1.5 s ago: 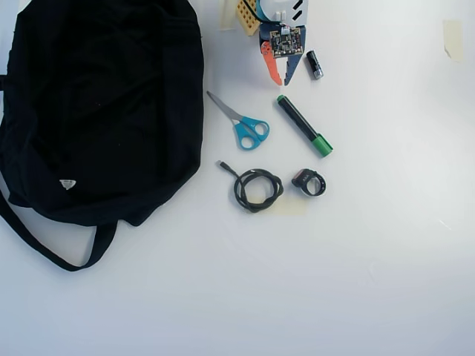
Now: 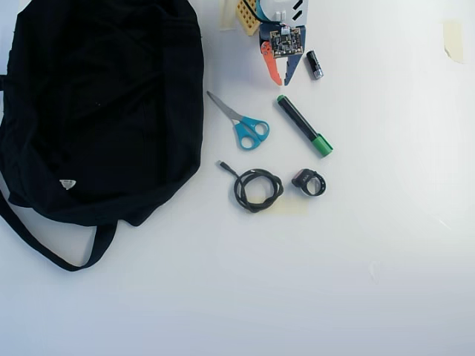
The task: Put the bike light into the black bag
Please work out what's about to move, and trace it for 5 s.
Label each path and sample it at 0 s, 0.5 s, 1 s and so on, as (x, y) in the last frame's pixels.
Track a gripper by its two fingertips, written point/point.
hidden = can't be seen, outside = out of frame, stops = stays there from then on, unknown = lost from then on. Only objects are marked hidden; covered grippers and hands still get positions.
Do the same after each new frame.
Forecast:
orange and blue gripper: (281, 85)/(286, 85) (287, 99)/(293, 98) (294, 113)/(300, 112) (280, 155)/(287, 156) (261, 208)/(269, 210) (259, 219)/(267, 221) (270, 201)/(276, 201) (290, 189)/(295, 187) (294, 166)/(299, 162) (299, 150)/(302, 145) (305, 154)/(307, 148)

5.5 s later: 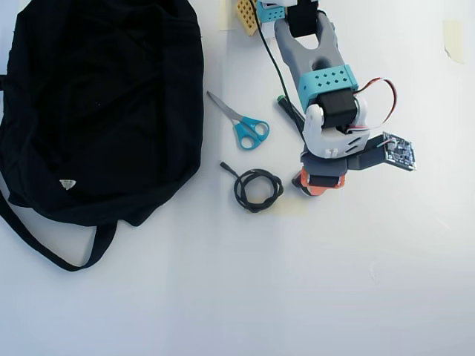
black bike light with strap: (309, 182) (309, 182) (309, 182) (309, 182) (309, 182) (307, 182) (304, 179) (301, 175) hidden (352, 168) (339, 167)
orange and blue gripper: (314, 188)/(316, 168) (336, 181)/(338, 165) (333, 183)/(335, 167) (322, 200)/(324, 171) (318, 218)/(319, 172) (311, 219)/(313, 173) (304, 210)/(308, 173) (307, 182)/(309, 171) (322, 175)/(325, 164) (341, 178)/(345, 167) (332, 180)/(338, 172)

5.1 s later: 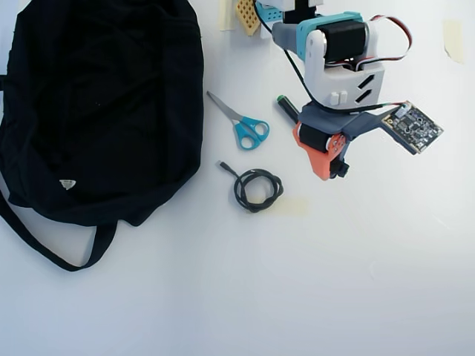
black bike light with strap: (335, 166) (316, 127) (276, 88) (253, 78) (213, 83) (166, 78) (118, 74) (99, 72) stops
orange and blue gripper: (326, 179)/(333, 172) (304, 140)/(312, 133) (262, 98)/(272, 92) (239, 80)/(251, 79) (211, 86)/(225, 91) (191, 103)/(213, 112) (171, 121)/(200, 133) (269, 130)/(278, 131) (292, 88)/(299, 88) (278, 93)/(284, 93) (277, 90)/(282, 90)

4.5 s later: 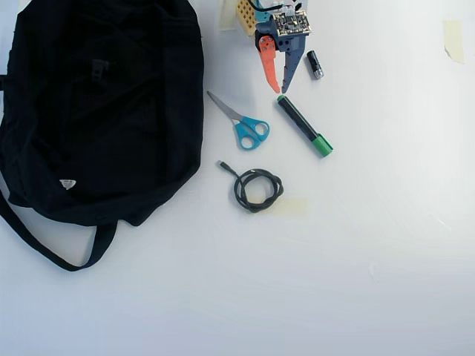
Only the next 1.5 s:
orange and blue gripper: (278, 93)/(284, 93) (277, 90)/(282, 90) (275, 87)/(280, 87) (273, 85)/(278, 85)

